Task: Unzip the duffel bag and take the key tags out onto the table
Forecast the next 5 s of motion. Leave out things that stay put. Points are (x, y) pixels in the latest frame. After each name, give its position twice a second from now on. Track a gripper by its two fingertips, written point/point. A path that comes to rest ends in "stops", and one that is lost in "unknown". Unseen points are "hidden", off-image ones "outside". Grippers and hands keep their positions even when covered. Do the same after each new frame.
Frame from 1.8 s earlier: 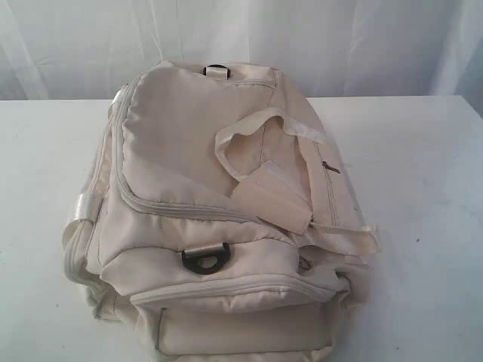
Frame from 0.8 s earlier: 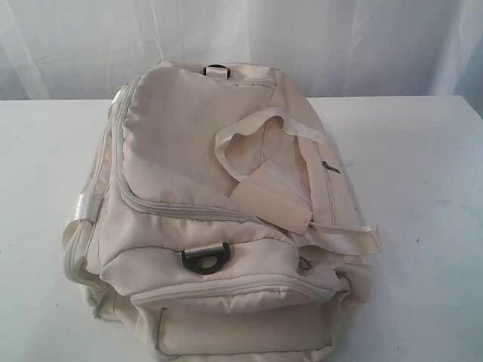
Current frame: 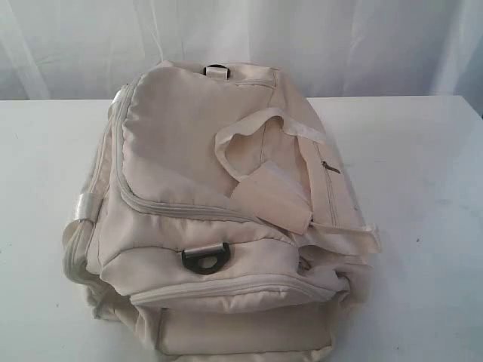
robot's left gripper: outside (59, 70)/(60, 70) (151, 112)/(152, 112) (140, 142)/(141, 142) (140, 140)/(141, 141) (140, 140)/(141, 140) (179, 142)/(180, 143) (221, 149)/(223, 150) (215, 149)/(217, 150) (216, 149)/(218, 150) (221, 148)/(223, 148)
robot's right gripper: outside outside (377, 183)/(377, 183) (289, 205)/(308, 194) (276, 223)/(295, 204) (278, 205)/(280, 204) (312, 137)/(314, 136) (331, 182)/(362, 165) (313, 232)/(340, 216) (300, 261)/(320, 236) (318, 232)/(319, 231)

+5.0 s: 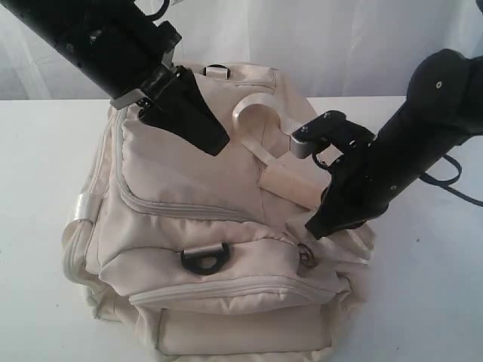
robot's left gripper: (221, 148)/(223, 148) (224, 146)/(226, 146) (319, 151)/(340, 186) (321, 162)/(339, 222) (321, 154)/(346, 214) (322, 156)/(347, 214) (322, 156)/(343, 208) (324, 167)/(337, 199) (317, 146)/(330, 180) (270, 160)/(279, 194) (238, 160)/(247, 195)
robot's right gripper: (318, 232)/(319, 231) (345, 154)/(346, 154) (348, 150)/(349, 149) (348, 150)/(349, 150) (346, 145)/(347, 145) (344, 143)/(344, 144) (342, 143)/(343, 143) (344, 142)/(345, 143) (346, 140)/(346, 141) (349, 140)/(350, 140) (353, 140)/(353, 140)

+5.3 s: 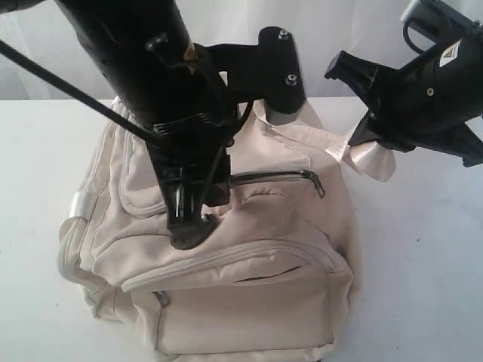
cream duffel bag: (217, 213) (217, 213) (217, 213) (217, 213) (217, 213) (219, 215) (219, 215) (220, 215) (228, 216) (240, 218) (245, 218)
robot's left gripper: (216, 165)/(223, 200) (181, 163)/(188, 198) (156, 189)/(161, 226) (83, 180)/(85, 218) (79, 176)/(86, 211) (90, 176)/(97, 211) (93, 176)/(100, 211) (93, 177)/(101, 211) (96, 178)/(104, 212) (98, 191)/(100, 197) (96, 192)/(97, 199)
robot's right gripper: (354, 140)/(354, 140) (355, 139)/(355, 139) (357, 140)/(357, 140) (363, 142)/(364, 142) (369, 154)/(369, 154) (360, 131)/(408, 113) (244, 278)/(252, 197) (200, 325)/(193, 246) (255, 308)/(254, 302) (334, 276)/(332, 270) (343, 259)/(343, 254)

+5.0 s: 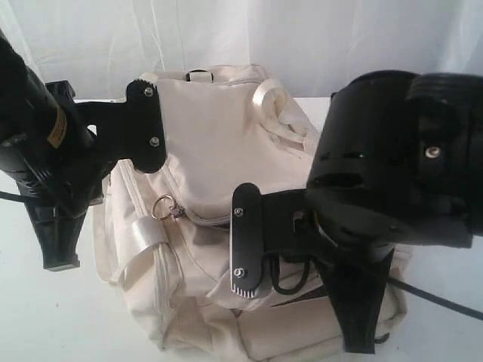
cream duffel bag: (244, 218) (258, 217) (272, 215) (278, 215) stops
robot's left gripper: (97, 192)/(98, 198) (93, 200)/(95, 206) (116, 224)/(118, 231) (184, 203)/(203, 241) (207, 181)/(232, 227) (242, 199)/(263, 250) (233, 188)/(248, 243) (224, 201)/(246, 251) (223, 203)/(252, 248) (237, 204)/(274, 240) (230, 204)/(263, 244)
robot's right gripper: (342, 262)/(342, 257) (383, 220)/(384, 210) (442, 202)/(446, 184) (428, 237)/(455, 187) (380, 183)/(418, 153) (417, 87)/(417, 87) (422, 81)/(422, 81) stops

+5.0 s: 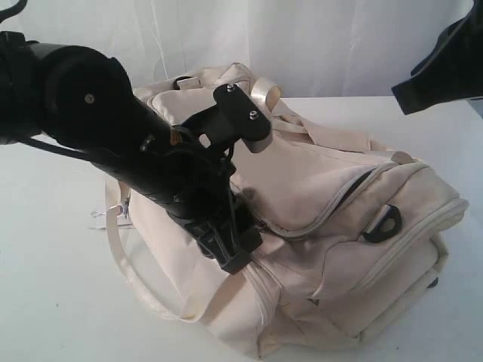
robot's left gripper: (229, 204)/(263, 244) (231, 215)/(263, 249) (237, 221)/(257, 244) (232, 168)/(253, 192) (225, 174)/(227, 177) (214, 196)/(227, 215) (223, 215)/(256, 255) (225, 224)/(257, 263) (231, 219)/(265, 256) (235, 207)/(275, 237) (226, 207)/(265, 239)
robot's right gripper: (421, 79)/(421, 79) (421, 79)/(421, 79) (421, 79)/(421, 79) (421, 79)/(421, 79) (338, 175)/(362, 138) (321, 201)/(343, 147) (302, 214)/(319, 146) (301, 214)/(319, 146) (300, 213)/(319, 145) (299, 208)/(320, 142) (298, 207)/(320, 141)

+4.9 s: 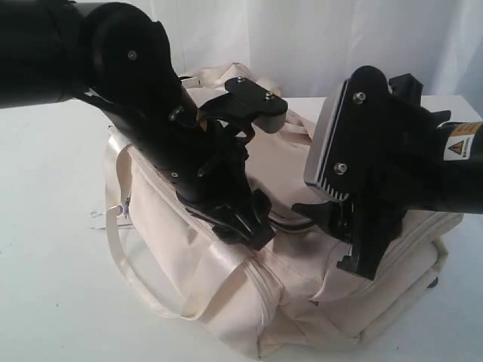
robot's left gripper: (231, 208)/(271, 239) (219, 211)/(258, 243) (231, 227)/(243, 237) (237, 195)/(241, 198) (220, 191)/(223, 194) (216, 178)/(219, 181) (210, 175)/(213, 178) (187, 157)/(190, 161) (147, 143)/(150, 146) (93, 120)/(97, 123) (87, 131)/(90, 134)
robot's right gripper: (298, 208)/(320, 141) (298, 207)/(320, 141) (298, 208)/(320, 141) (298, 207)/(321, 141) (296, 207)/(322, 137) (264, 229)/(287, 157) (270, 211)/(274, 199) (282, 218)/(283, 214) (352, 207)/(354, 203) (345, 197)/(347, 193) (337, 195)/(341, 188)

